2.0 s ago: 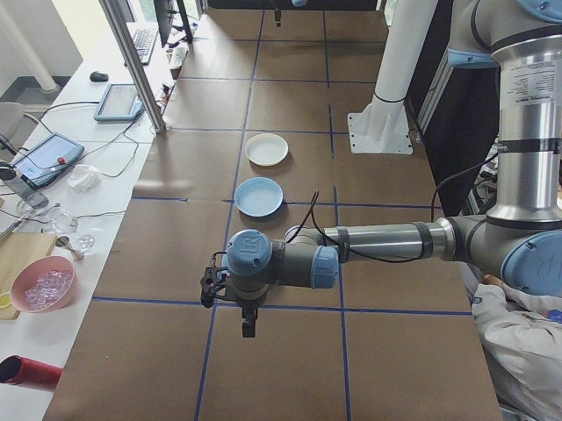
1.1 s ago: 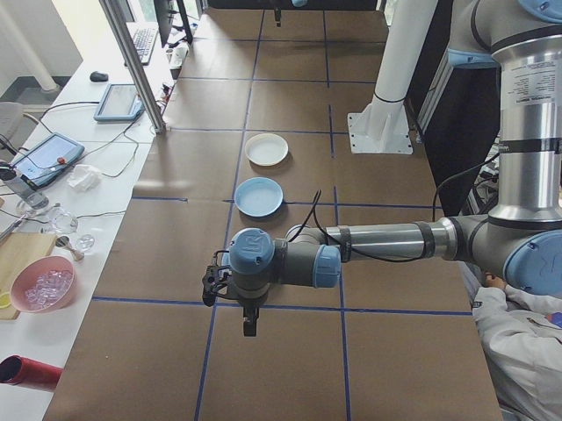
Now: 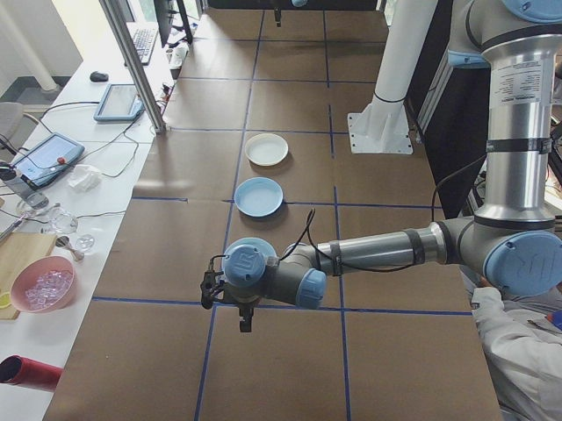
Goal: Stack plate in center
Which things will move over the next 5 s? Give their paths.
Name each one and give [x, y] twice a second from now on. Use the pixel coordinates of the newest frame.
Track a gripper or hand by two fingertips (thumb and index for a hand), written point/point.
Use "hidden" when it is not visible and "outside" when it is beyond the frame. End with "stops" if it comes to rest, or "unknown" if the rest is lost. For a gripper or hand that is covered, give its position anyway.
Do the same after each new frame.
light blue plate: [249, 260] [249, 260] [249, 260] [250, 260] [252, 261] [253, 260] [245, 246] [237, 232] [243, 213] [251, 193] [256, 187]
left gripper: [246, 332]/[246, 324] [242, 320]/[243, 312] [238, 309]/[240, 300] [237, 302]/[240, 294] [241, 304]/[243, 296] [243, 303]/[245, 296] [237, 291]/[239, 284] [231, 279]/[233, 272] [237, 251]/[238, 244] [244, 220]/[246, 215] [250, 208]/[251, 203]

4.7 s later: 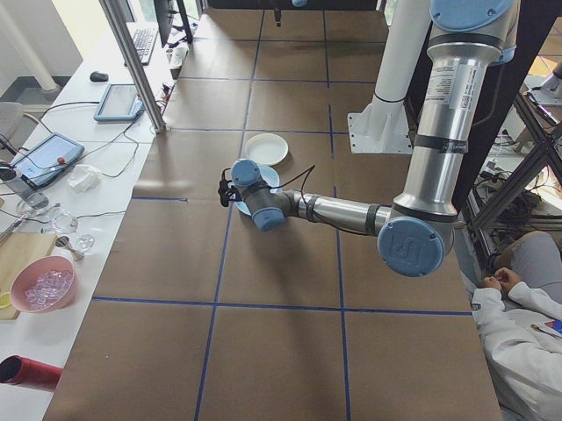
light blue plate: [255, 184] [257, 188] [258, 193] stops
left gripper: [248, 207]/[249, 202] [251, 209]/[253, 204] [255, 212]/[256, 206] [256, 213]/[257, 207] [256, 214]/[257, 207] [256, 214]/[257, 207] [256, 214]/[257, 207] [258, 181]/[259, 176] [265, 174]/[266, 169] [273, 172]/[274, 167] [275, 171]/[276, 166]
hand on the left: [496, 280]/[491, 277] [496, 280]/[491, 277] [496, 280]/[491, 277] [496, 280]/[491, 277] outside outside outside outside outside [495, 266]/[491, 261] [496, 267]/[492, 263]

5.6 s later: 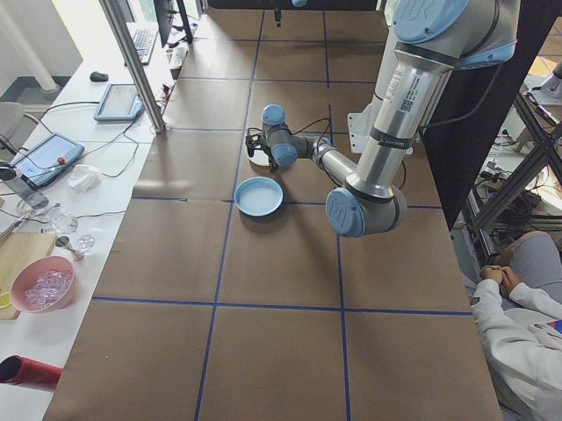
white plate: [268, 149] [260, 152] [252, 154] [245, 159] [241, 177] [245, 181] [248, 184] [250, 186] [252, 188] [254, 190] [255, 192]
left gripper: [273, 172]/[274, 168] [264, 174]/[265, 169] [255, 176]/[256, 171] [247, 180]/[248, 176] [243, 202]/[244, 197] [246, 206]/[247, 201] [249, 209]/[250, 205] [251, 211]/[252, 207] [252, 212]/[253, 207] [253, 213]/[254, 209] [252, 216]/[253, 212]
hand on the left: [499, 270]/[495, 267] [498, 273]/[495, 269] [498, 276]/[495, 272] [498, 278]/[495, 274] [501, 282]/[498, 275] [498, 280]/[494, 275] stops

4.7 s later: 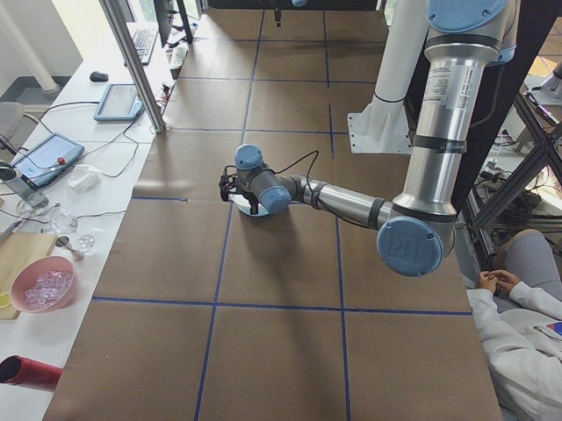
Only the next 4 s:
left gripper: [254, 214]/[255, 210] [251, 218]/[252, 213] [248, 223]/[249, 217] [243, 233]/[244, 226] [232, 277]/[233, 270] [220, 321]/[222, 313] [222, 332]/[224, 324] [227, 337]/[228, 329] [231, 342]/[233, 334]

